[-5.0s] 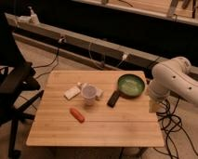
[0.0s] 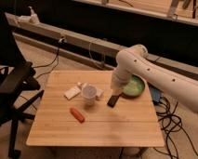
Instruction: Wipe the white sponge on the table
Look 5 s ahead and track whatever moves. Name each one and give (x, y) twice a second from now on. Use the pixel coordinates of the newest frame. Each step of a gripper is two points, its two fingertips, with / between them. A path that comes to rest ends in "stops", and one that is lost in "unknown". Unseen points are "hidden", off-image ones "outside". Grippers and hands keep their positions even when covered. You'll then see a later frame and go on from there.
robot's right gripper: (116, 97)/(113, 86) (121, 97)/(118, 86) (111, 97)/(107, 86) (113, 97)/(109, 85) (108, 96)/(101, 77) (91, 90)/(84, 72) (78, 88)/(74, 77) (80, 88)/(76, 77) (81, 91)/(76, 81) (82, 96)/(74, 79) (74, 96)/(65, 80)

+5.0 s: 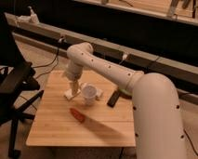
robot's right gripper: (74, 96)/(65, 80) (73, 99)/(65, 85) (71, 97)/(67, 89) (72, 97)/(68, 89) (73, 104)/(66, 89) (75, 99)/(67, 85) (77, 100)/(70, 89) (77, 97)/(73, 90) (77, 99)/(73, 91) (79, 99)/(74, 91) (77, 98)/(72, 91)

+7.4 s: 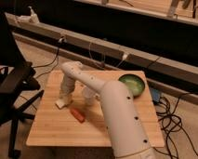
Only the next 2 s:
white sponge: (63, 102) (68, 103) (67, 103) (65, 107) (63, 109)
robot's right gripper: (66, 103)/(65, 102) (71, 107)/(67, 102) (70, 105)/(68, 103) (67, 108)/(66, 107) (66, 109)/(65, 109)

